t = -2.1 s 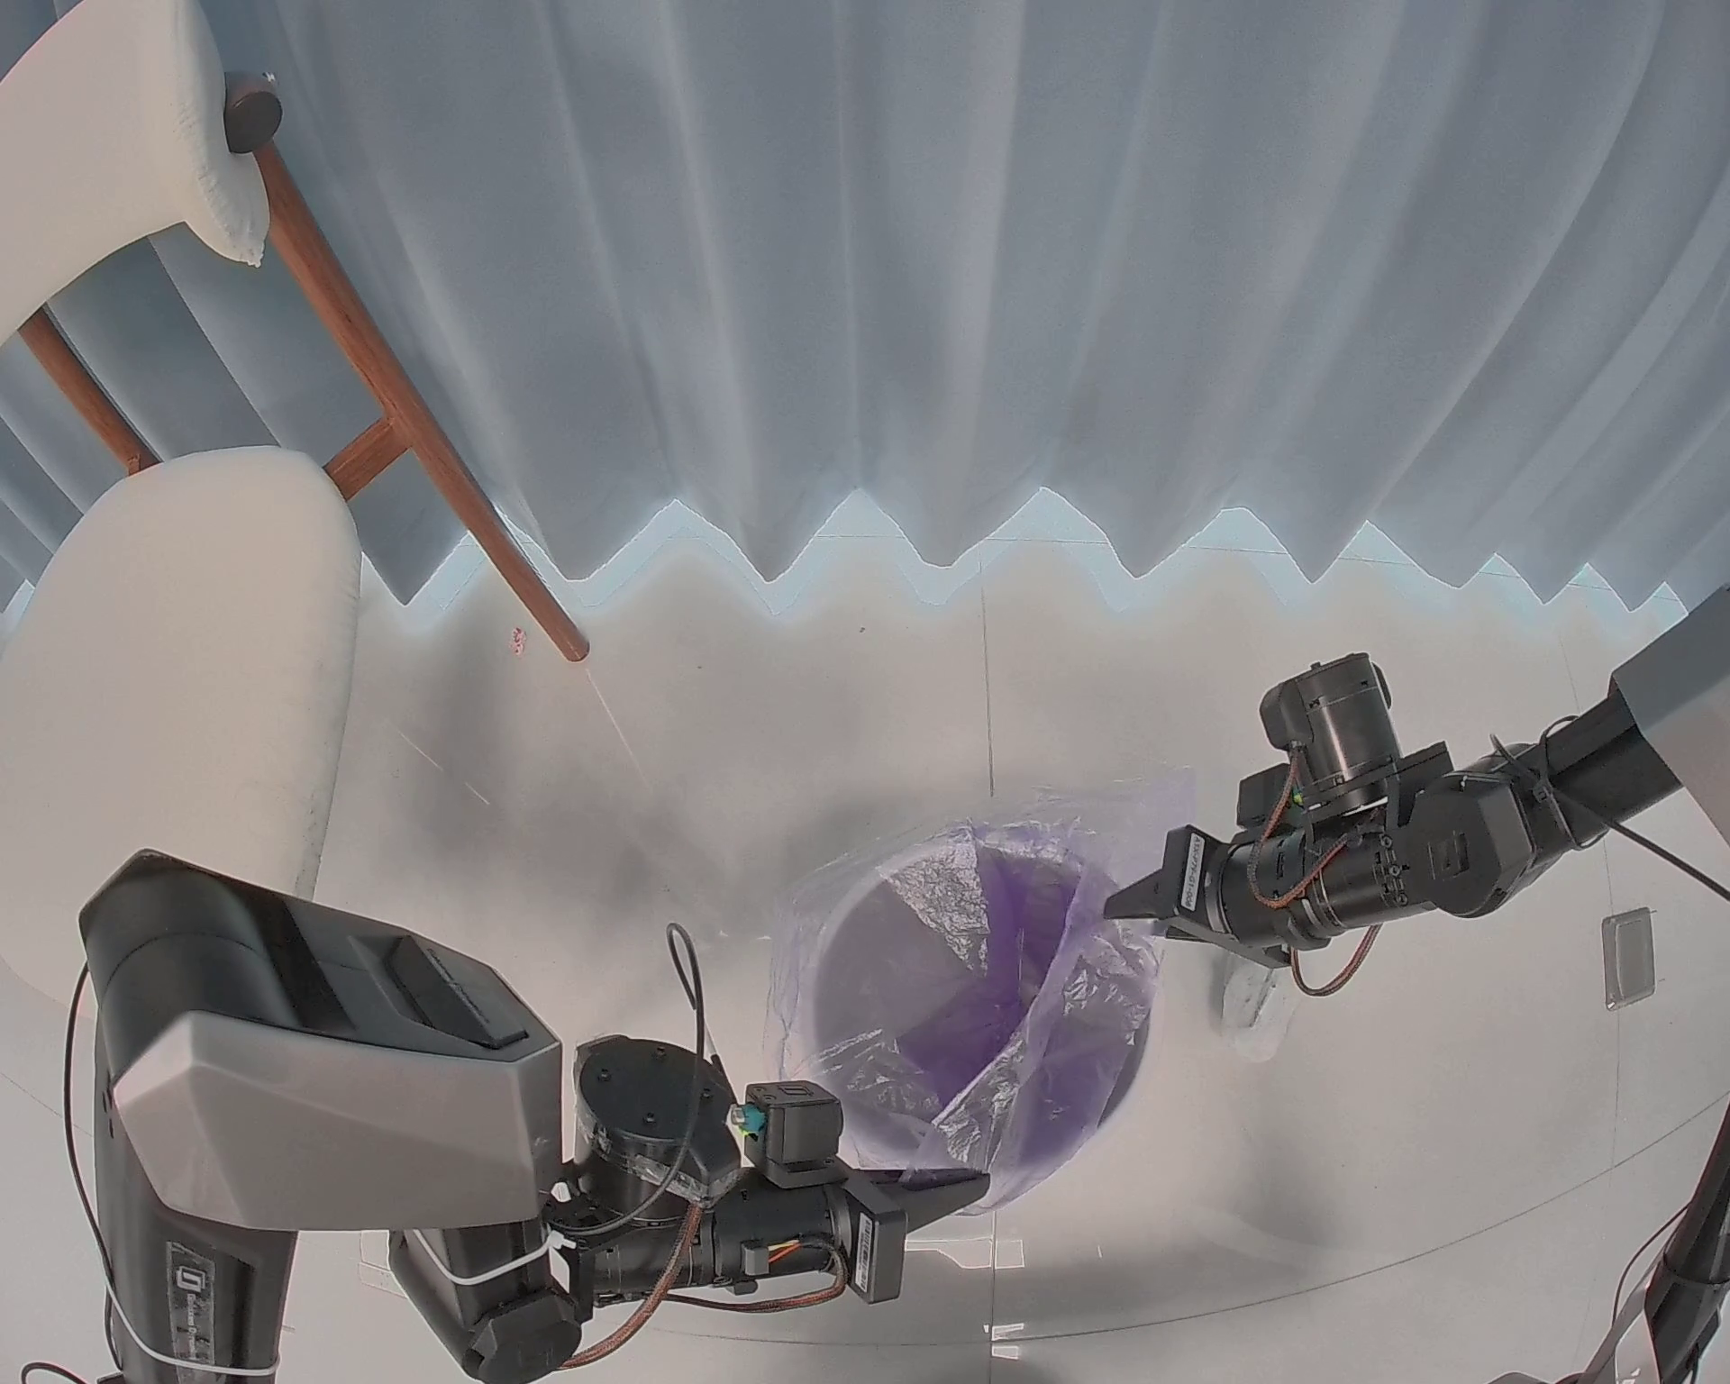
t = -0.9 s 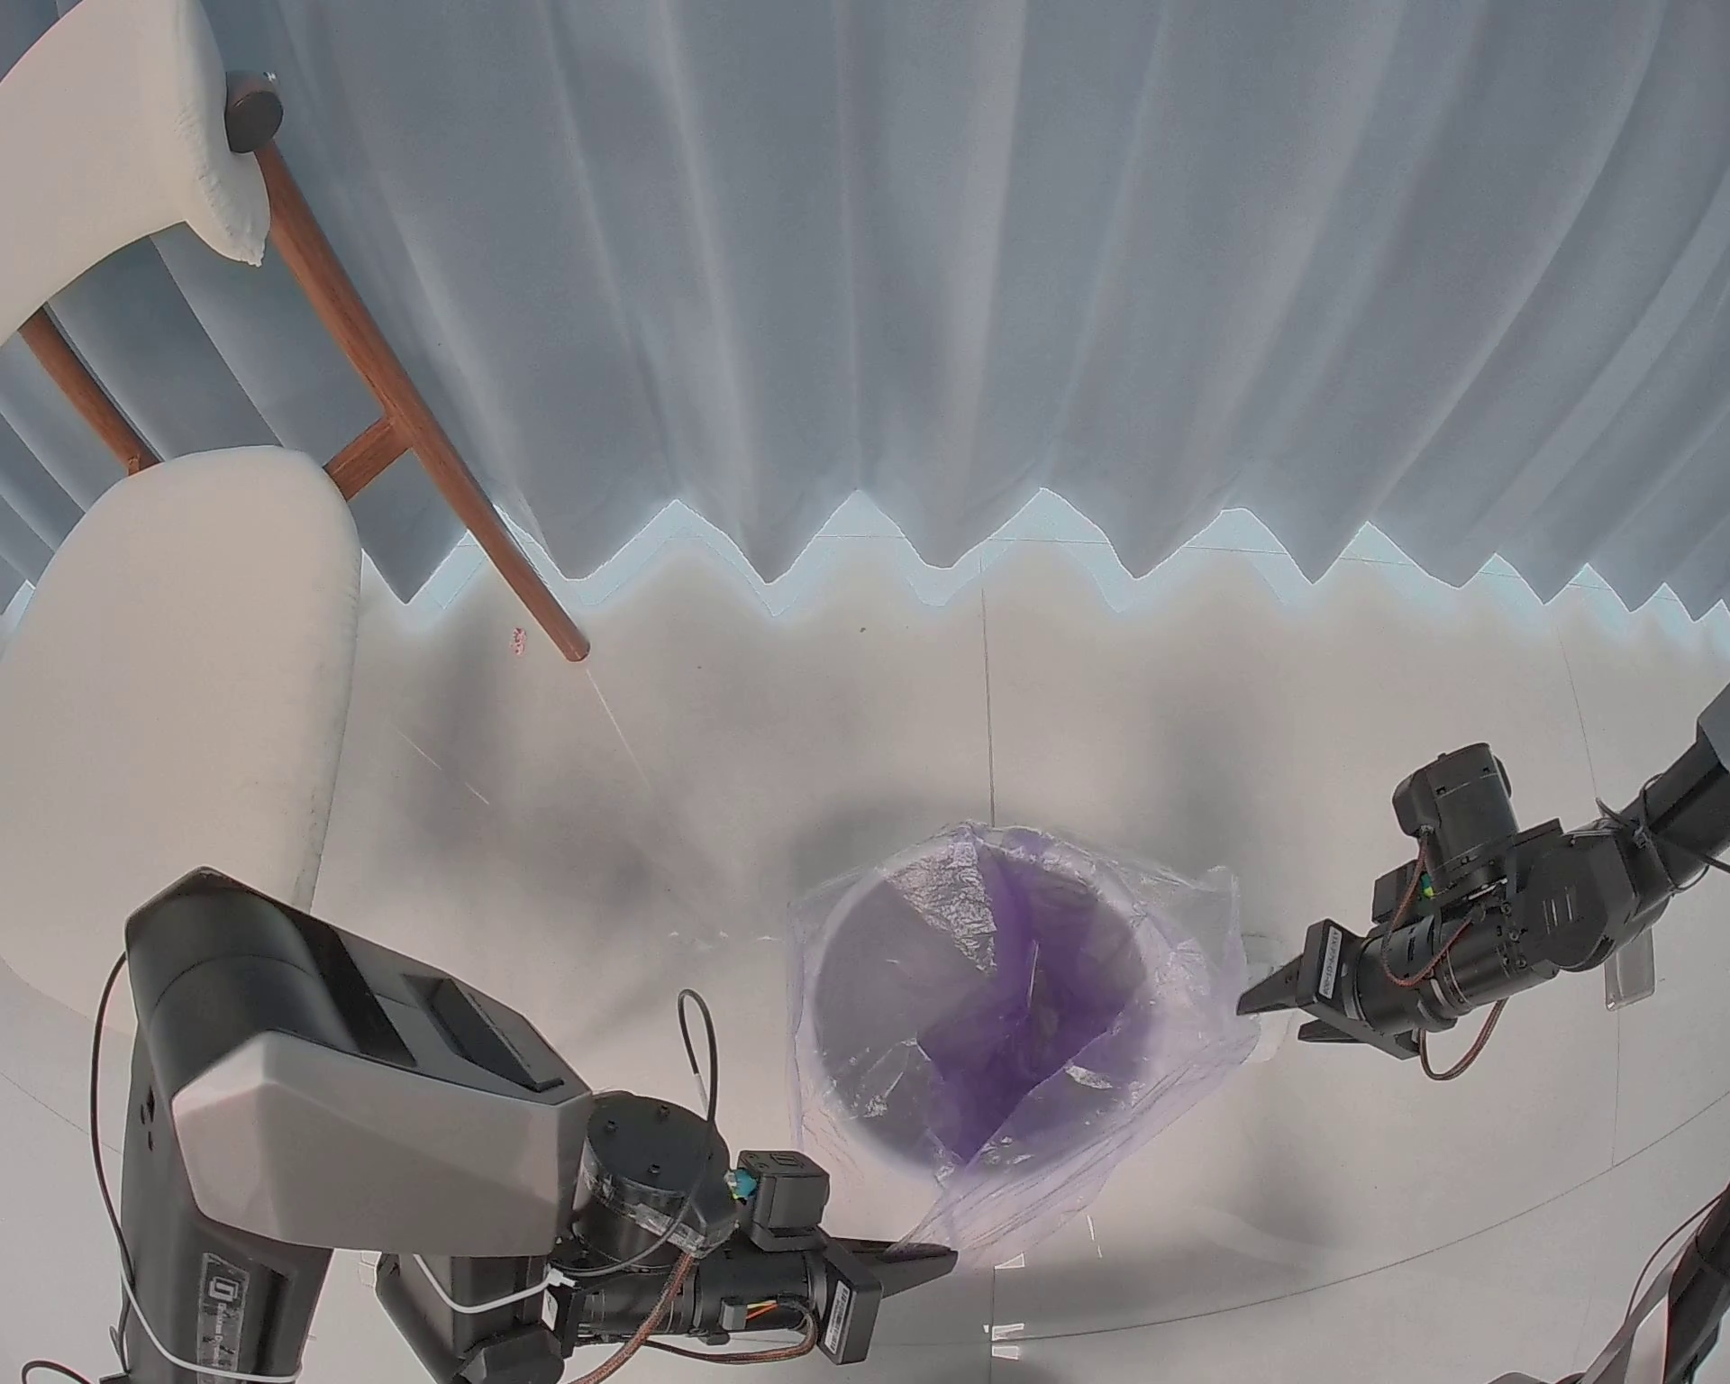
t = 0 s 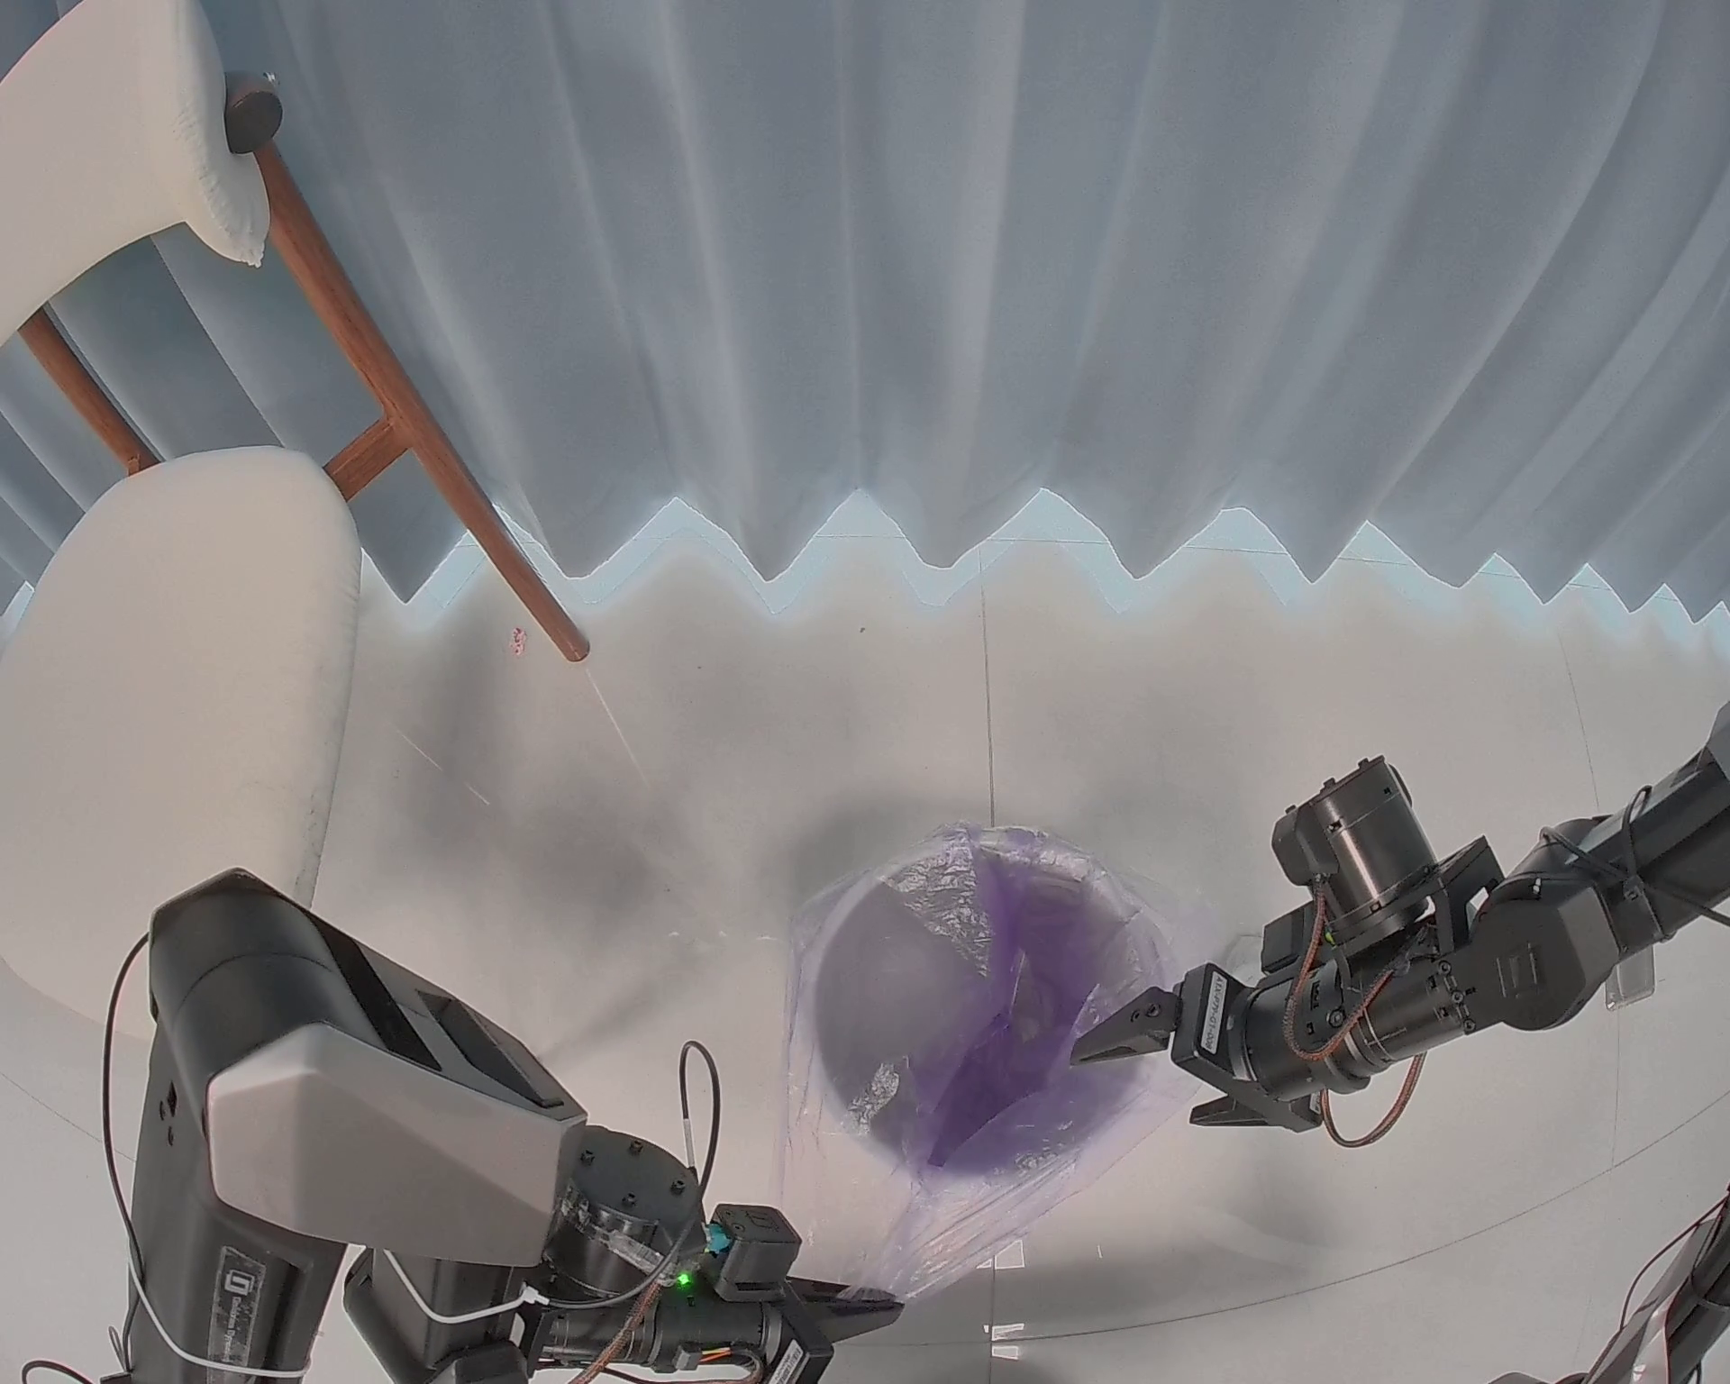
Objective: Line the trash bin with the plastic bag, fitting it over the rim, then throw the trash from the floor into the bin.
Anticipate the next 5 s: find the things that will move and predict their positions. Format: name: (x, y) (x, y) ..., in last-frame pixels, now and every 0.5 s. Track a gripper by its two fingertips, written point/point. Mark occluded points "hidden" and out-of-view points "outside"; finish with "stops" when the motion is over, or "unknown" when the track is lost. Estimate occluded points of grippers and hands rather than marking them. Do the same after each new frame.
purple plastic bag: (984, 1038) (975, 1043) (971, 1044) (960, 1048) (950, 1042) (942, 1038) (939, 1023) (933, 991) (925, 954) (957, 954) (962, 981)
round white trash bin: (978, 1003) (978, 1003) (978, 1003) (978, 1003) (978, 1003) (978, 1003) (978, 990) (978, 961) (978, 927) stops
robot's left gripper: (871, 1303)/(893, 1329) (771, 1247)/(876, 1301) (735, 1129)/(829, 1121) (699, 1105)/(704, 1105) (691, 1118)/(707, 1117) (635, 1132)/(751, 1131) (619, 1120)/(739, 1123) (592, 1048)/(702, 1039) (542, 994)/(649, 976) (551, 998)/(662, 987) (574, 1019)/(690, 1014)
robot's right gripper: (1085, 1067)/(1201, 1125) (1105, 1058)/(1218, 1119) (1117, 1042)/(1228, 1107) (1125, 1038)/(1235, 1104) (1123, 1040)/(1231, 1106) (1045, 1036)/(1152, 1132) (982, 1017)/(1087, 1115) (955, 987)/(1060, 1086) (990, 1004)/(1029, 1040) (1091, 1107)/(1098, 1112) (1123, 1180)/(1131, 1182)

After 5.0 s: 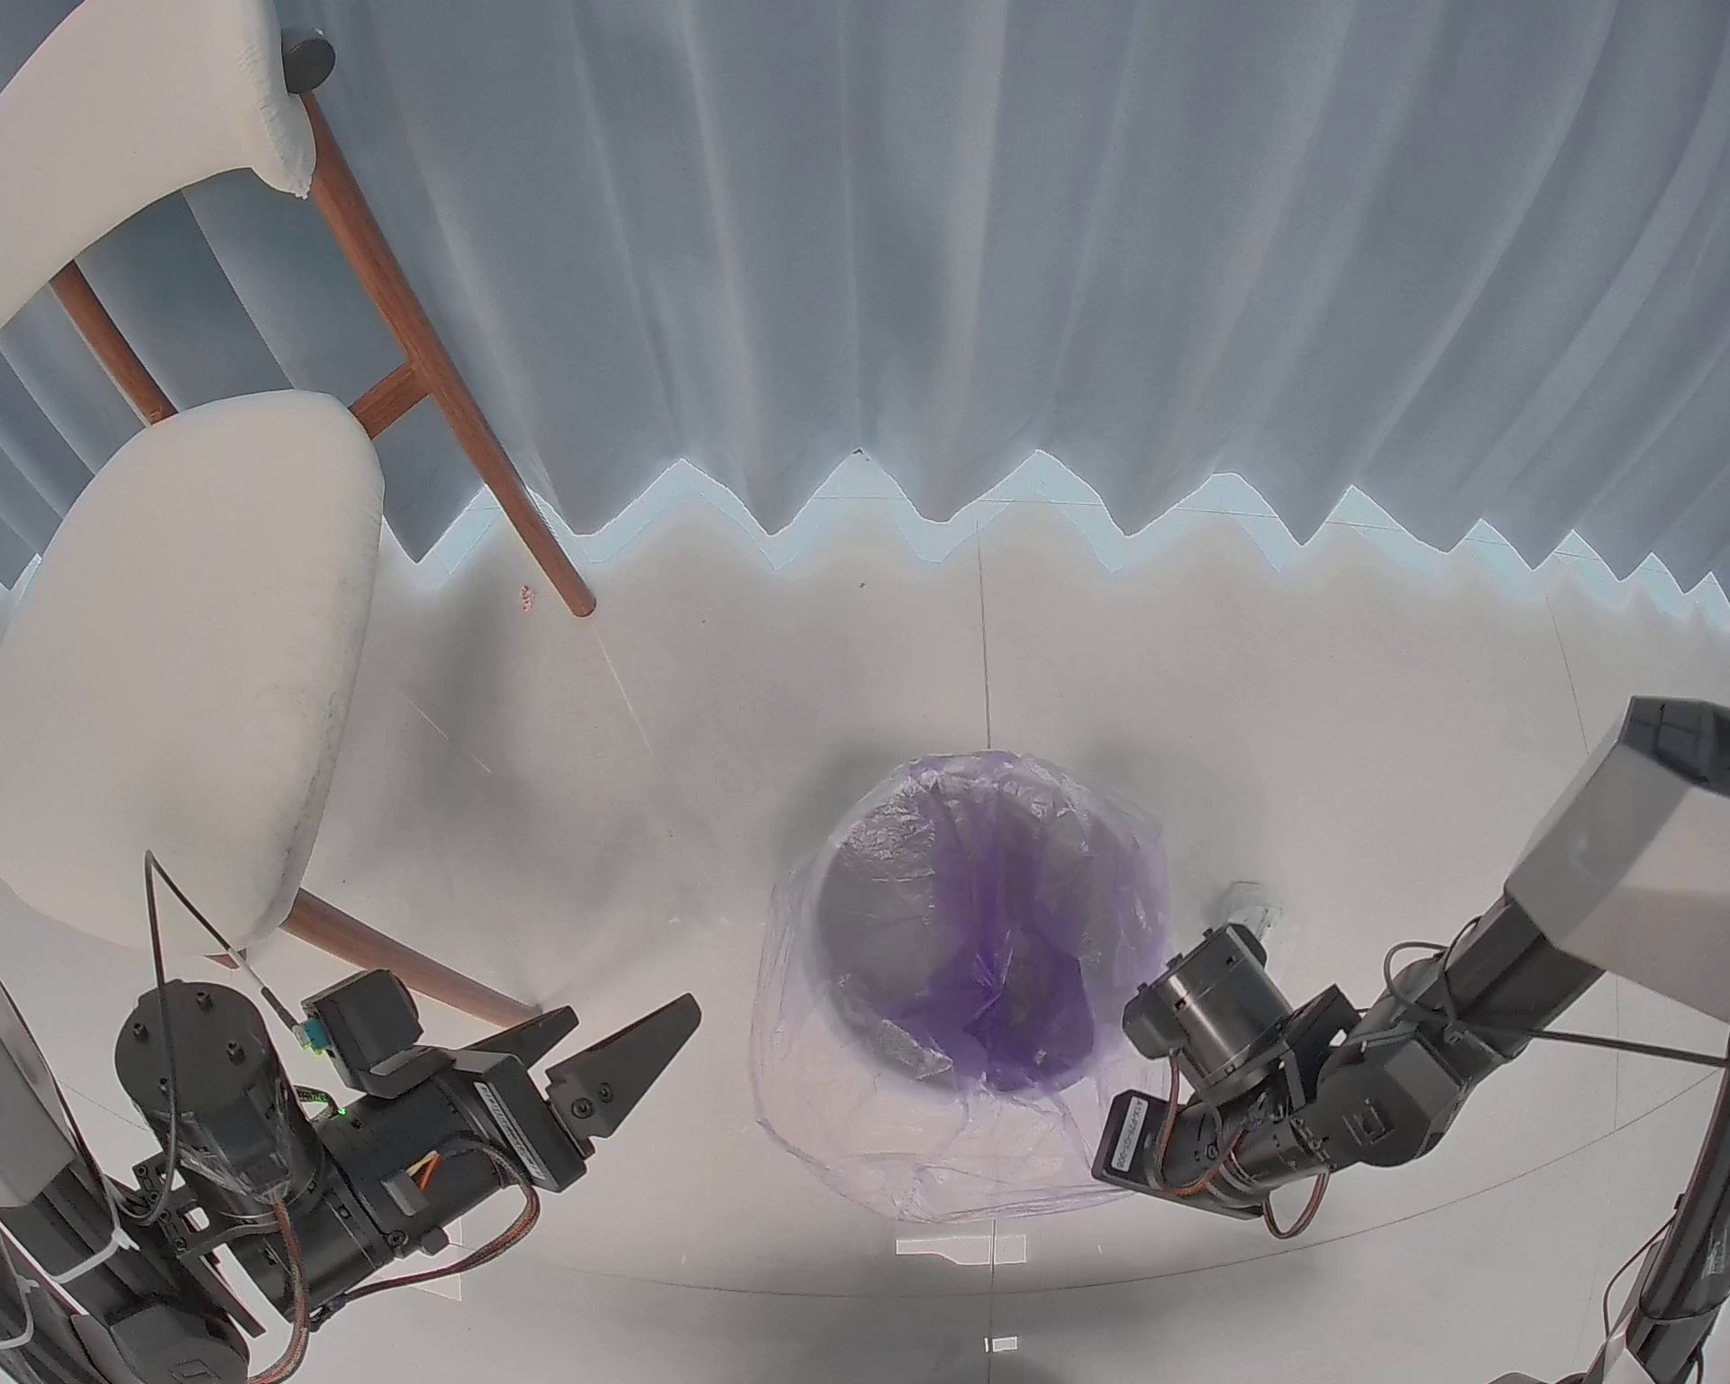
robot's left gripper: (574, 1019)/(690, 1014) (607, 1047)/(729, 1052) (647, 1114)/(778, 1127) (662, 1144)/(800, 1157) (658, 1147)/(797, 1153) (658, 1147)/(799, 1154) (669, 1158)/(811, 1168) (683, 1177)/(827, 1192) stops
robot's right gripper: (1123, 1180)/(1131, 1182) (1068, 1153)/(1185, 1188) (1137, 1057)/(1258, 1088) (1097, 1001)/(1224, 987) (1058, 1064)/(1192, 1013) (1104, 1014)/(1117, 1009) (1266, 963)/(1274, 962) (1285, 976)/(1291, 976) (1184, 1010)/(1304, 1003) (1145, 993)/(1234, 995) (1235, 1016)/(1241, 1017)

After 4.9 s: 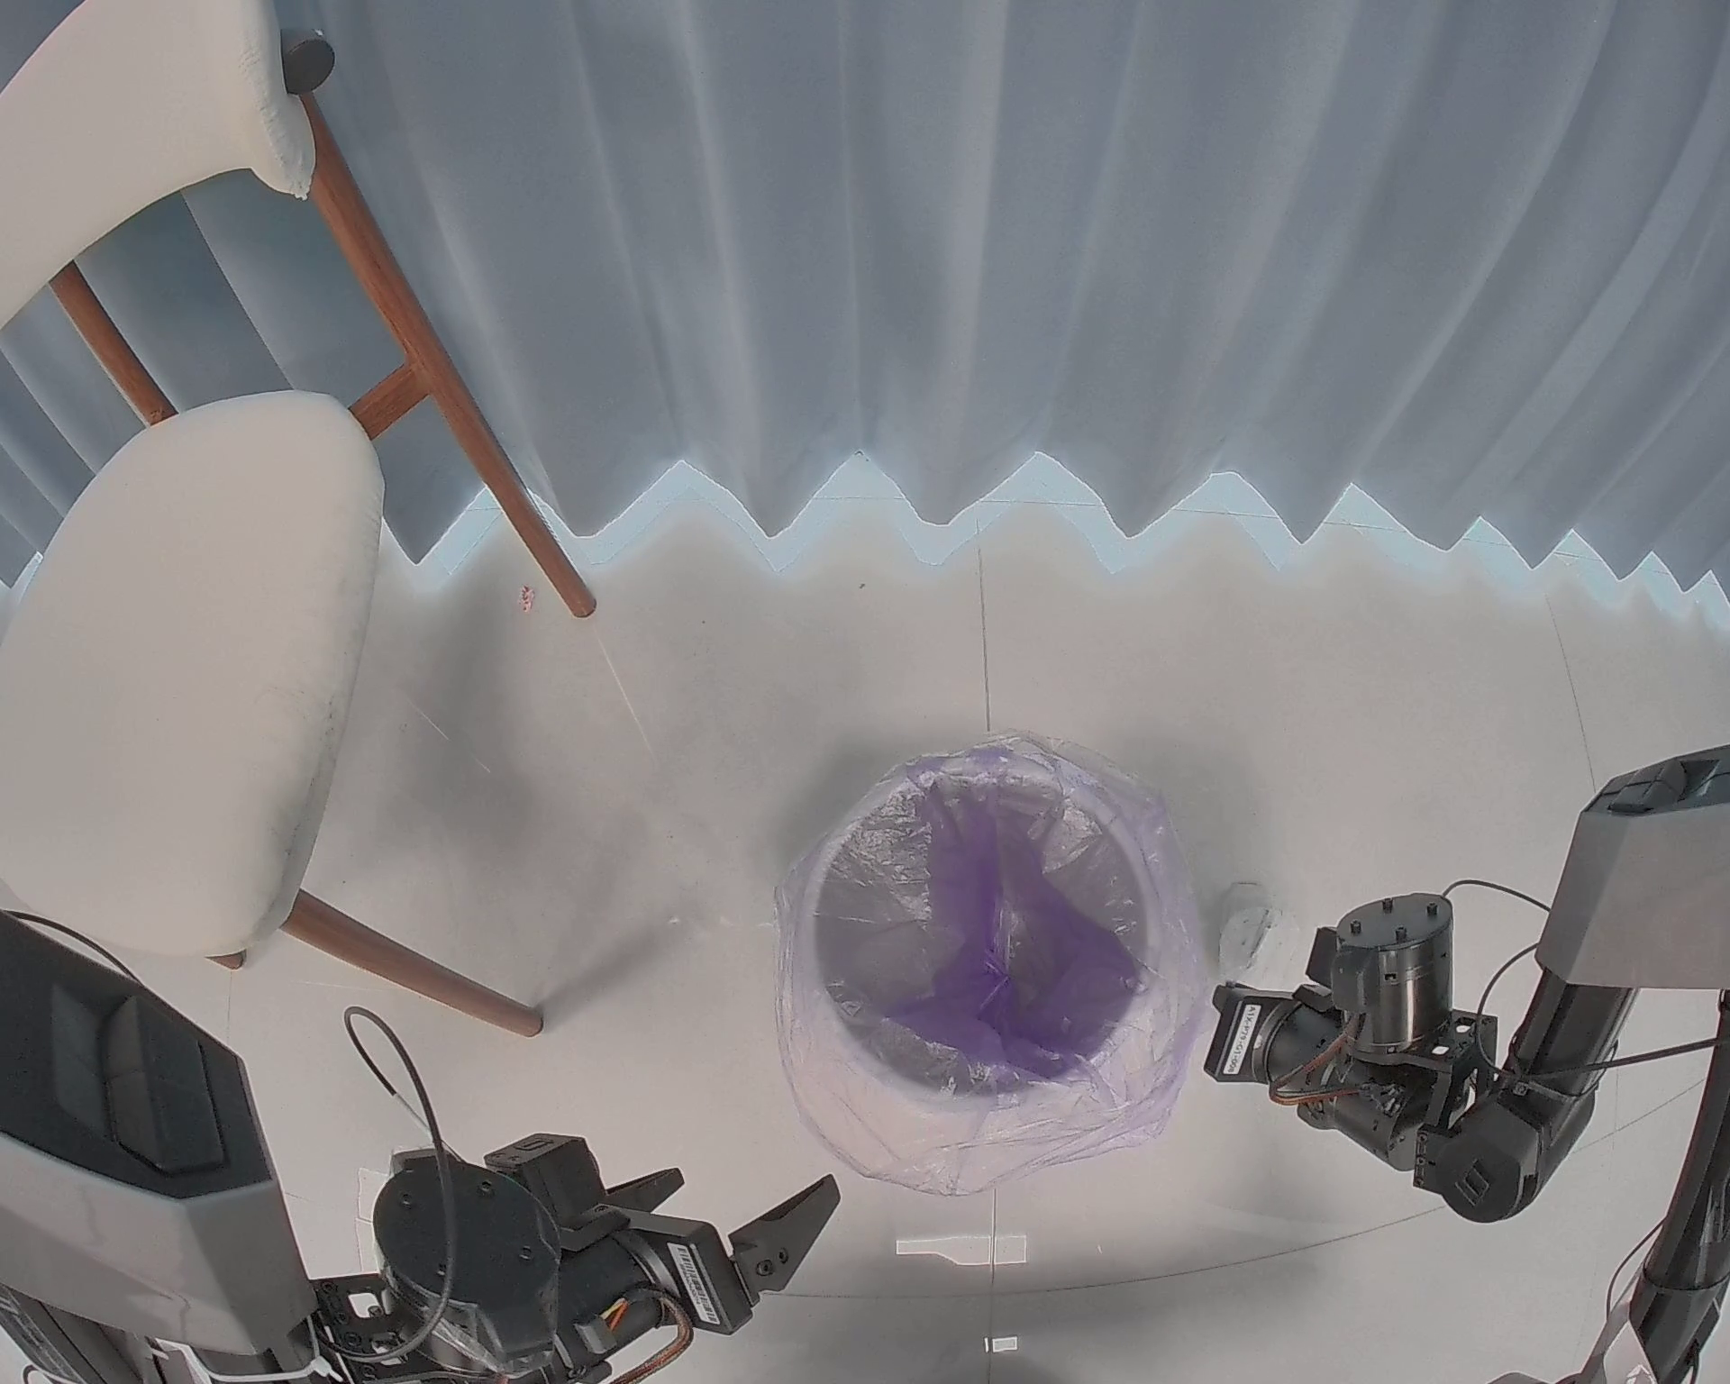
robot's left gripper: (680, 1180)/(827, 1192) (681, 1182)/(828, 1194) (680, 1182)/(827, 1191) (688, 1205)/(823, 1192) (717, 1162)/(846, 1162) (757, 1142)/(879, 1151) (780, 1166)/(897, 1171) (720, 1157)/(840, 1176) (654, 1141)/(774, 1151) (637, 1155)/(761, 1165) (548, 1016)/(680, 1012)
robot's right gripper: (1225, 1000)/(1231, 1000) (1214, 1050)/(1220, 1051) (1170, 1075)/(1276, 1079) (1256, 958)/(1347, 985) (1298, 900)/(1377, 936) (1305, 902)/(1384, 937) (1301, 905)/(1382, 940) (1300, 911)/(1382, 945) (1308, 918)/(1392, 952) (1316, 915)/(1402, 947) (1358, 857)/(1437, 902)

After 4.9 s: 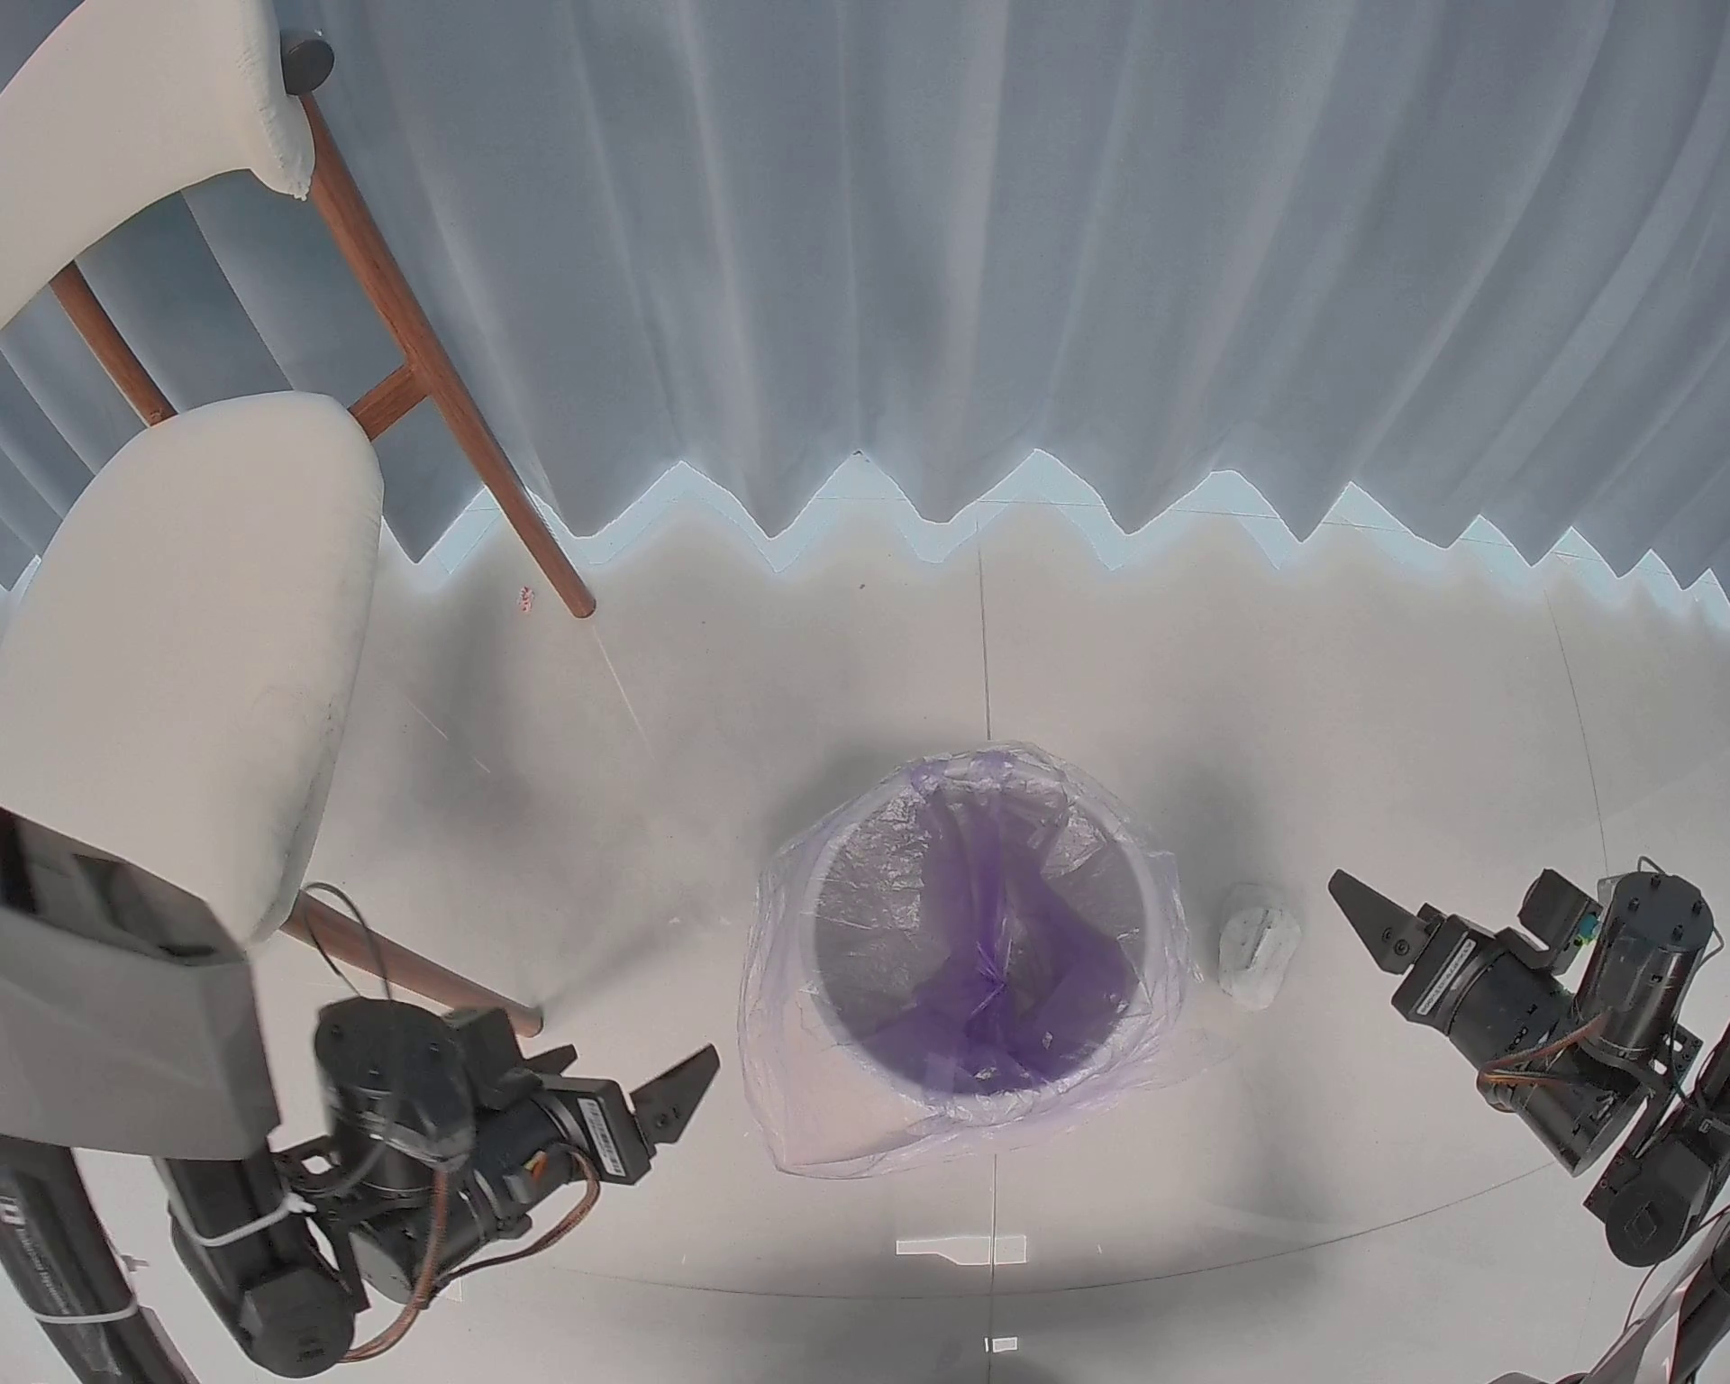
purple plastic bag: (965, 957) (965, 957) (965, 957) (965, 957) (965, 957) (965, 957) (964, 957) (961, 959) (978, 952) (1041, 941) (1066, 987)
round white trash bin: (978, 927) (978, 927) (978, 927) (978, 927) (978, 927) (978, 927) (978, 927) (978, 928) (991, 928) (1065, 916) (1100, 979)
robot's left gripper: (575, 1056)/(709, 1059) (413, 889)/(479, 830) (313, 860)/(327, 804) (393, 851)/(478, 823) (426, 740)/(570, 833) (422, 820)/(563, 944) (417, 837)/(557, 960) (423, 861)/(562, 982) (425, 878)/(557, 989) (455, 872)/(522, 839) (501, 933)/(527, 938)
robot's right gripper: (1342, 887)/(1425, 922) (1464, 745)/(1513, 832) (1462, 711)/(1522, 805) (1402, 826)/(1487, 889) (1200, 957)/(1318, 980) (1092, 927)/(1217, 954) (1069, 962)/(1189, 986) (1087, 973)/(1135, 984) (1120, 942)/(1136, 945) (1222, 896)/(1237, 898) (1300, 926)/(1311, 925)

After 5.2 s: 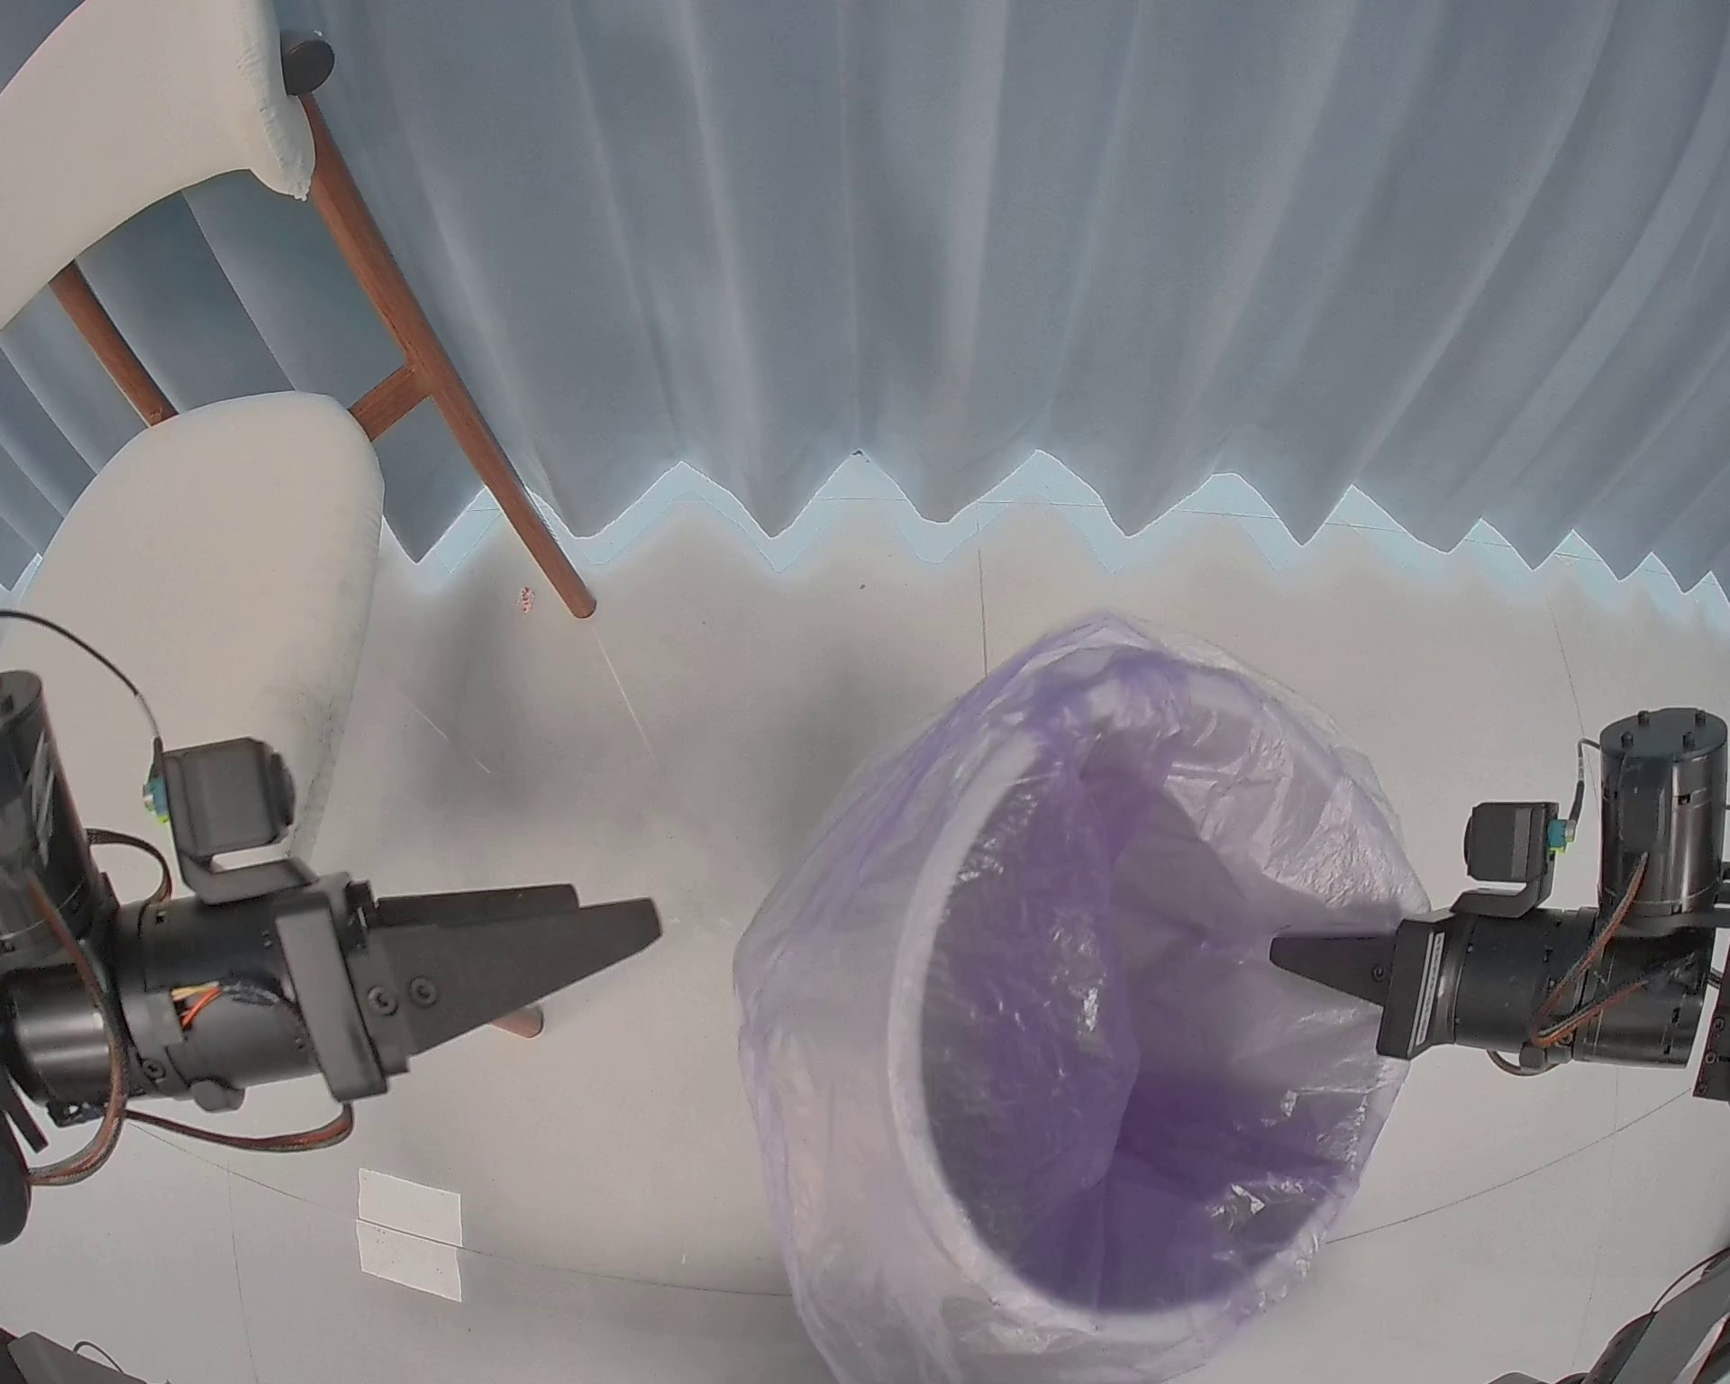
purple plastic bag: (1078, 1008) (1064, 1054) (1071, 1048) (1068, 1048) (1055, 1058) (1071, 1034) (1118, 980) (1148, 959) (1121, 992) (1114, 1009) (1113, 1015)
round white trash bin: (1116, 1008) (1100, 1063) (1098, 1060) (1099, 1052) (1099, 1049) (1114, 1017) (1149, 950) (1164, 922) (1132, 961) (1122, 975) (1124, 988)
robot's left gripper: (576, 896)/(649, 923) (701, 884)/(811, 932) (737, 926)/(860, 989) (797, 917)/(806, 921) (733, 951)/(739, 953) (675, 948)/(757, 972) (553, 862)/(658, 869) (651, 967)/(804, 1004) (823, 983)/(1001, 1019) (857, 1010)/(1021, 1035) (920, 1018)/(947, 1021)
robot's right gripper: (1282, 956)/(1294, 953) (1267, 1016)/(1280, 1011) (1265, 1004)/(1278, 999) (1265, 1002)/(1278, 998) (1262, 987)/(1275, 983) (1263, 987)/(1276, 982) (1318, 915)/(1334, 914) (1331, 874)/(1348, 872) (1289, 902)/(1307, 899) (1276, 914)/(1294, 909) (1267, 907)/(1294, 900)

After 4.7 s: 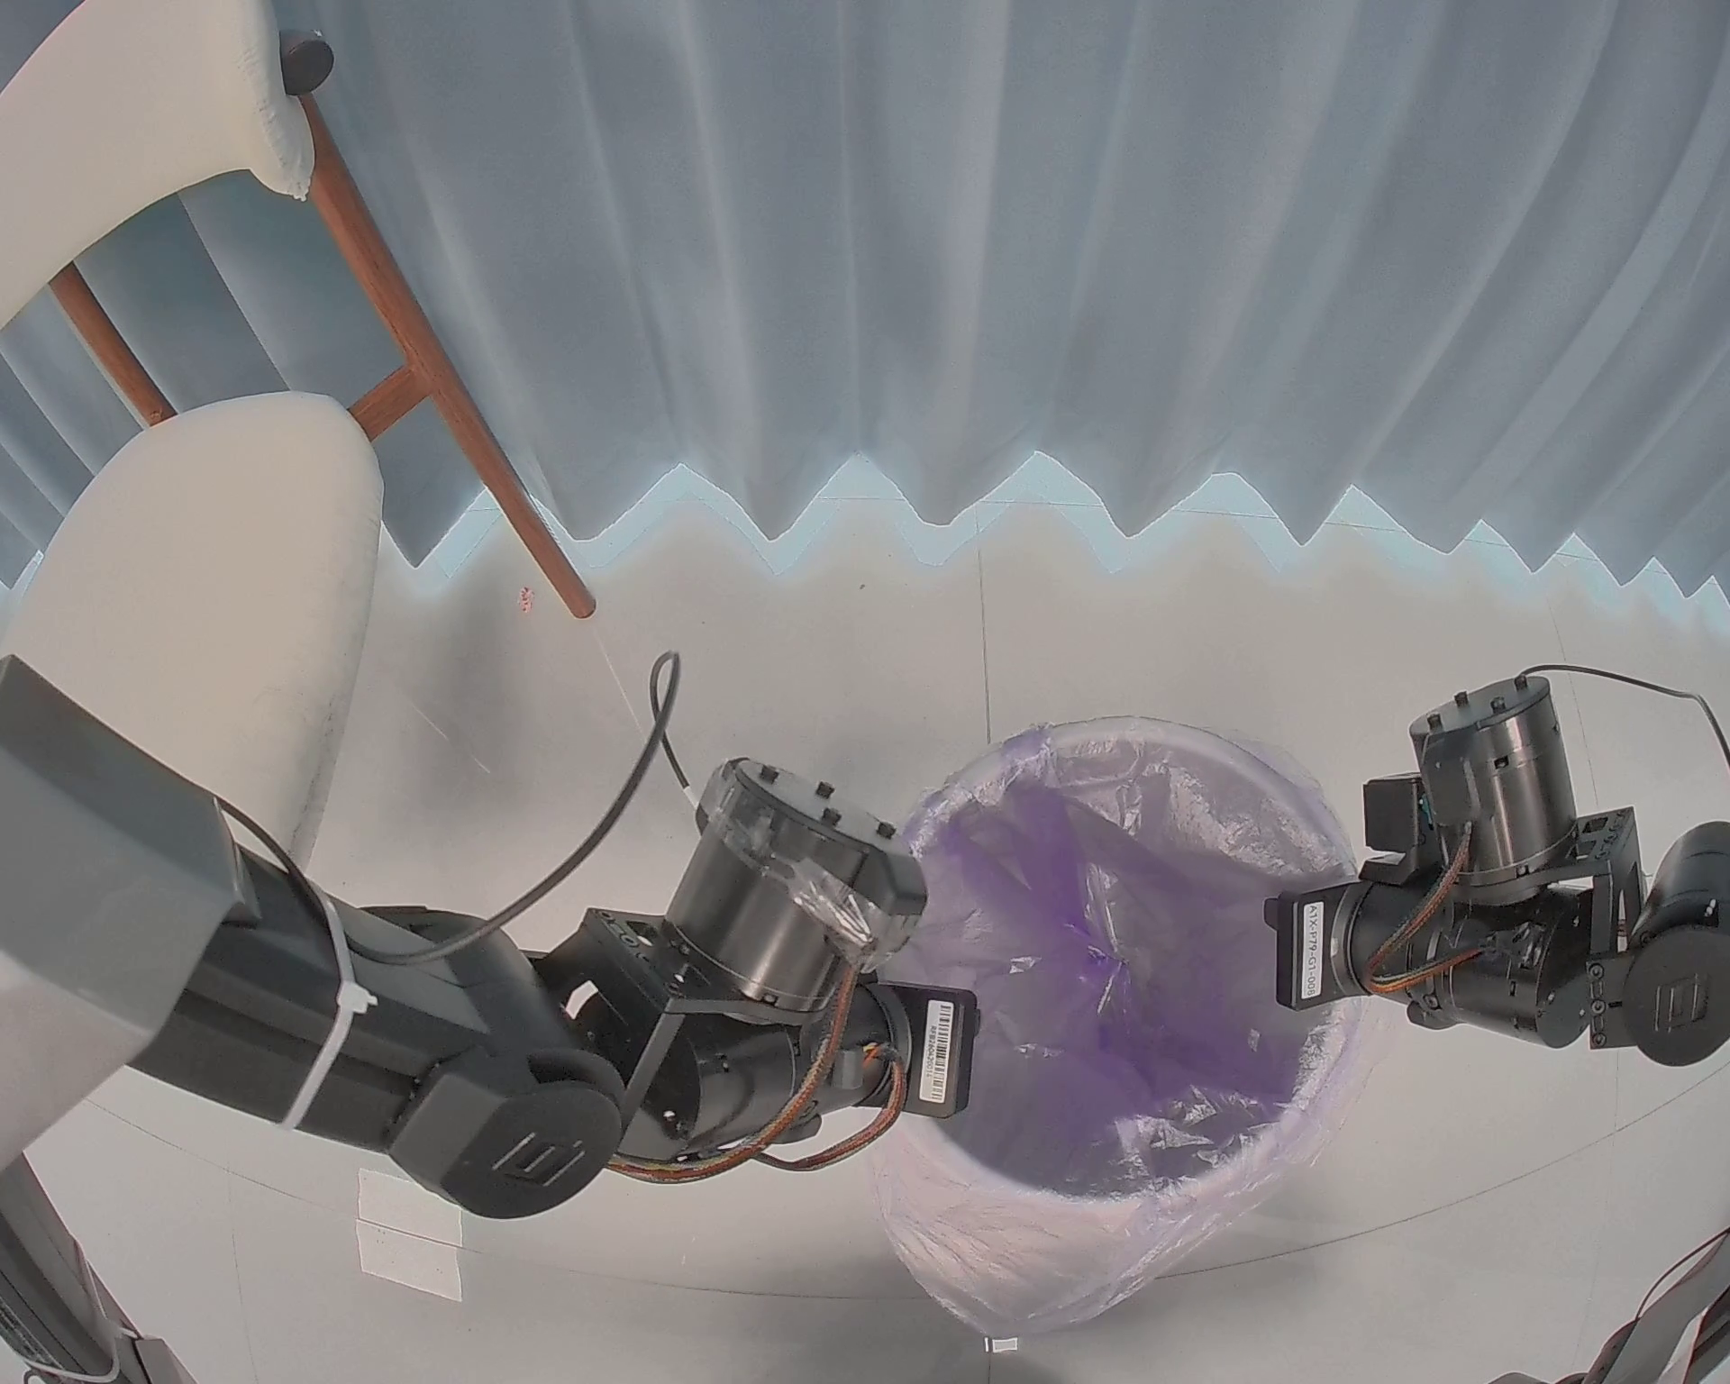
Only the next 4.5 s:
purple plastic bag: (1111, 1011) (1114, 1016) (1043, 1111) (1013, 1124) (966, 1147) (894, 1176) (893, 1155) (897, 1130) (907, 1085) (913, 1057)
round white trash bin: (1122, 976) (1124, 995) (1049, 1079) (1001, 1112) (947, 1151) (899, 1182) (901, 1160) (908, 1131) (922, 1082) (932, 1054)
robot's left gripper: (900, 1014)/(971, 1023) (925, 1018)/(948, 1021) (860, 1025)/(882, 1027) (849, 967)/(869, 970) (741, 1015)/(756, 1024) (735, 1006)/(751, 1016) (737, 974)/(753, 984) (736, 963)/(751, 972) (740, 884)/(756, 893) (734, 855)/(750, 865)
robot's right gripper: (1275, 912)/(1294, 908) (1229, 914)/(1330, 890) (1266, 968)/(1404, 927) (1291, 846)/(1406, 873) (1340, 891)/(1403, 914) (1311, 1064)/(1379, 1049) (1254, 1110)/(1340, 1098) (1214, 1101)/(1291, 1095) (1204, 1091)/(1209, 1091) (1205, 1058)/(1217, 1059)

